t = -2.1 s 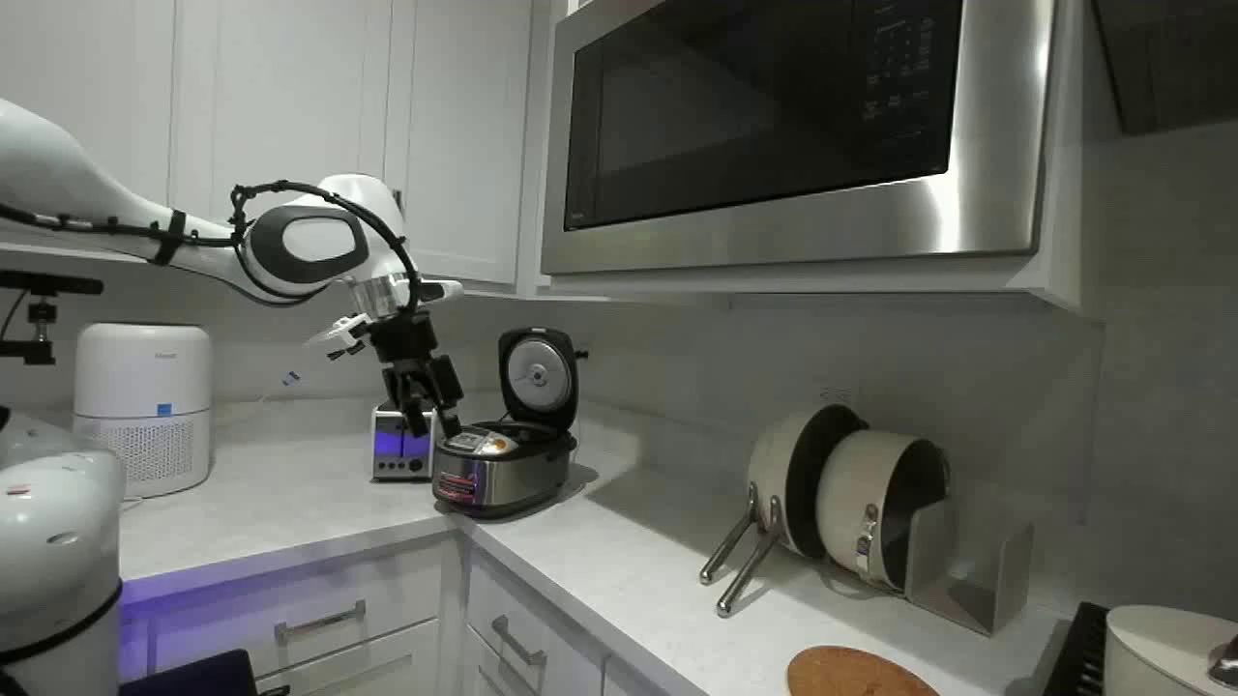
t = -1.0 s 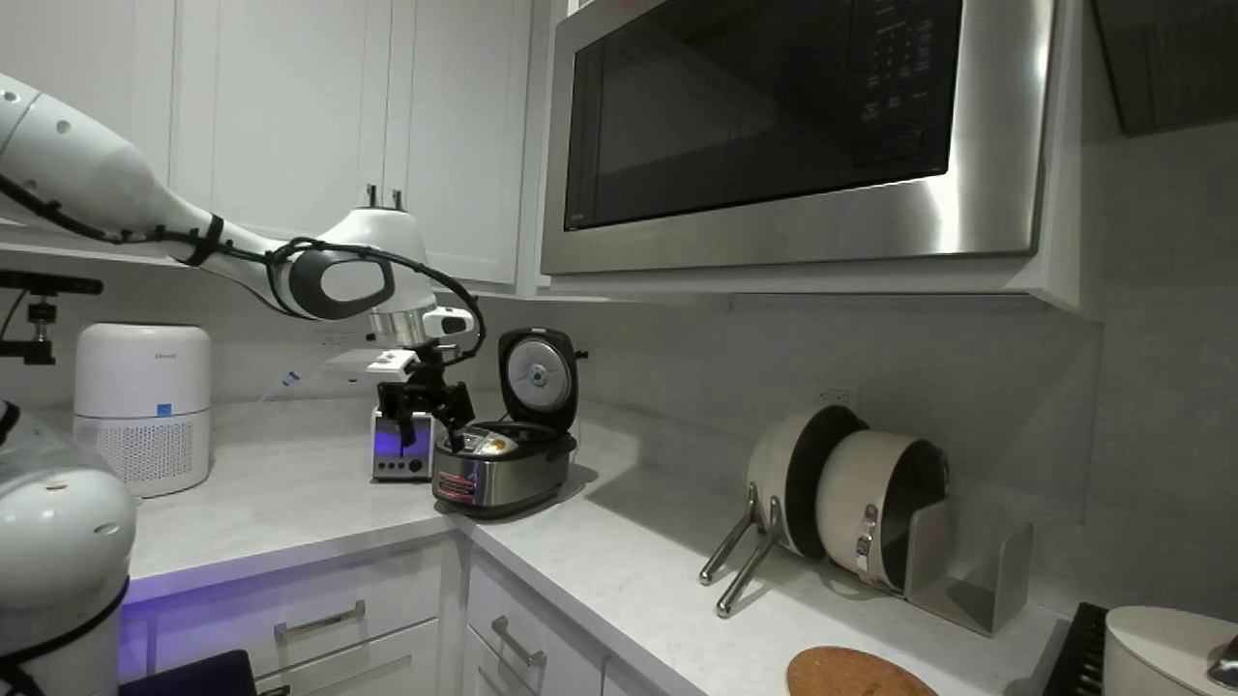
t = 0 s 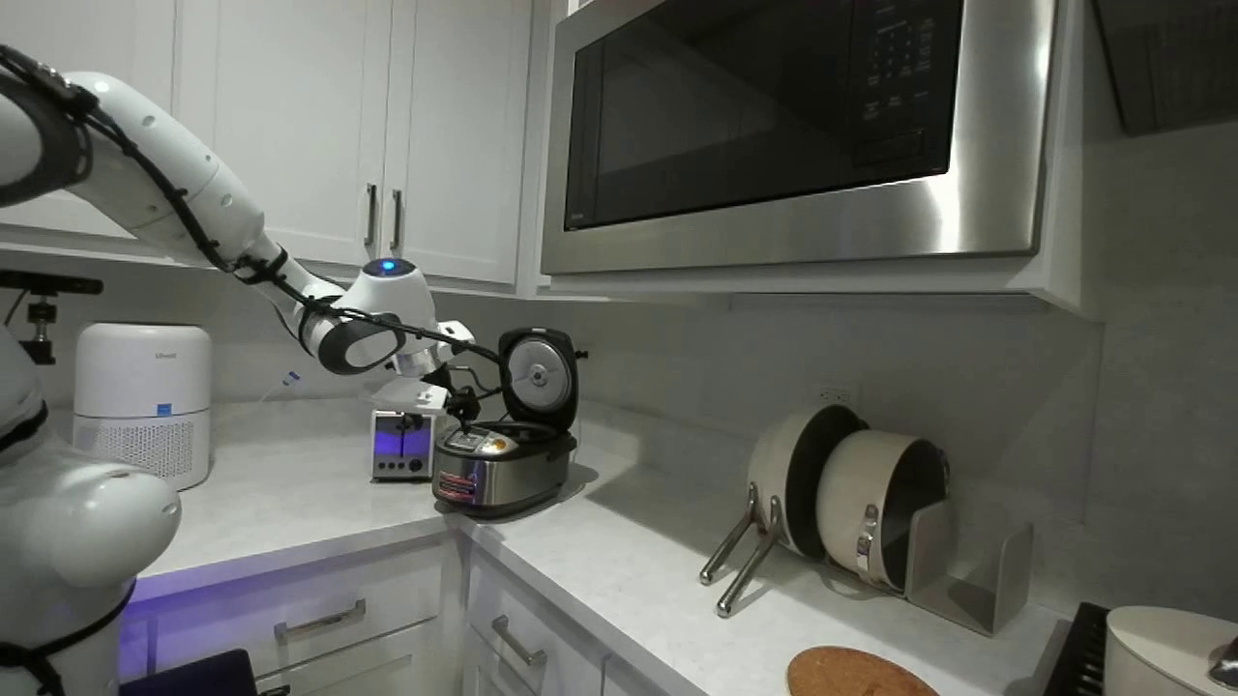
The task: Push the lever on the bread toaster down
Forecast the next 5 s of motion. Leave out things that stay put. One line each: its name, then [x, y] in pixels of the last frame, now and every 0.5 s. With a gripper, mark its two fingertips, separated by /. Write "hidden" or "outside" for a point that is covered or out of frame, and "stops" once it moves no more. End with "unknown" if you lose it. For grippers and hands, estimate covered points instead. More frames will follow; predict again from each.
gripper: [467, 430]/[423, 427] [464, 416]/[421, 412] [451, 409]/[409, 406] [450, 409]/[409, 409] [453, 408]/[415, 409] [442, 404]/[421, 405] [422, 406]/[421, 406] [406, 411]/[406, 411] [407, 420]/[406, 420] stops

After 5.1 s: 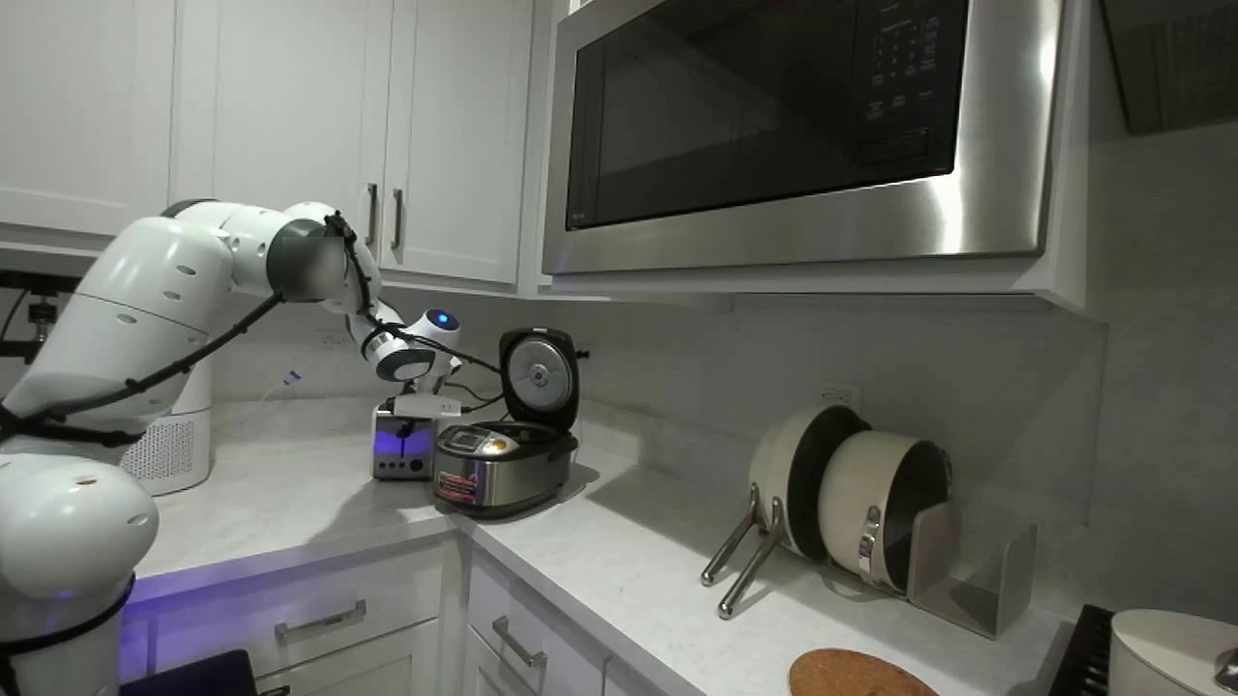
gripper: [410, 430]/[409, 430] [409, 435]/[409, 435] [409, 438]/[409, 438] [409, 441]/[408, 441] [408, 444]/[408, 444] [408, 445]/[407, 445] [407, 449]/[407, 449] [407, 453]/[407, 453] [406, 457]/[406, 457] [412, 461]/[393, 462] [441, 448]/[404, 453]

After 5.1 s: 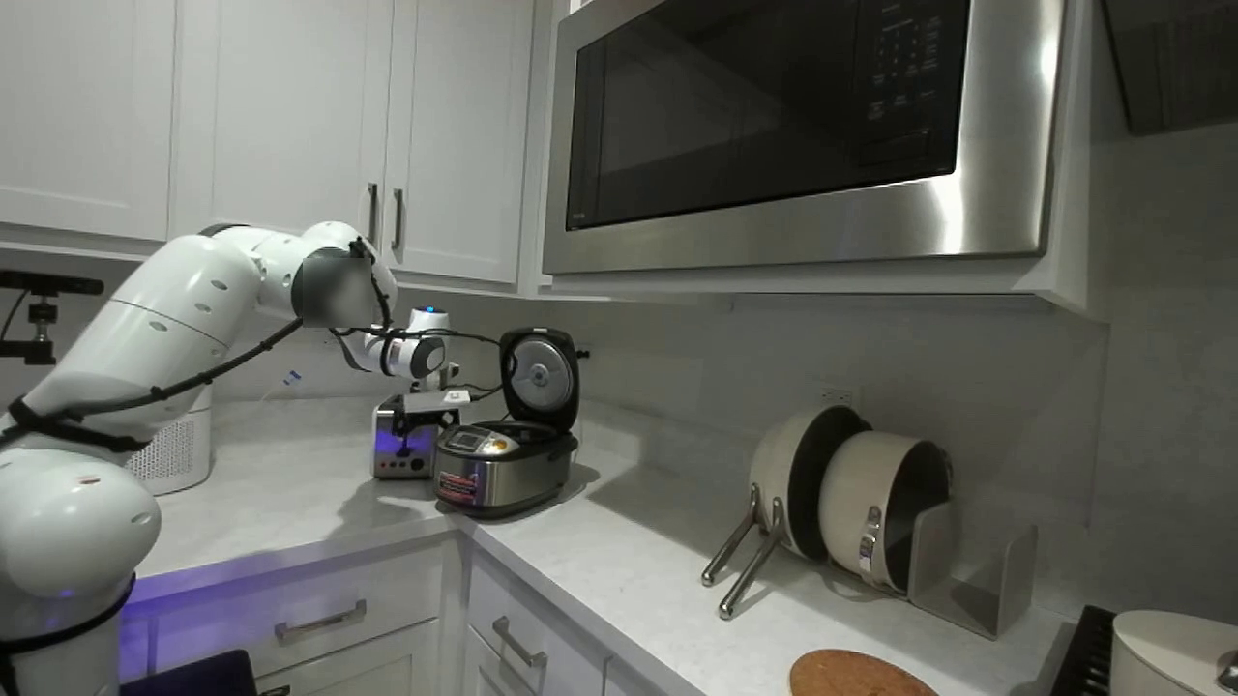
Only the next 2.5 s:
gripper: [444, 443]/[407, 448] [453, 413]/[415, 418] [458, 395]/[419, 396] [467, 375]/[426, 370] stops

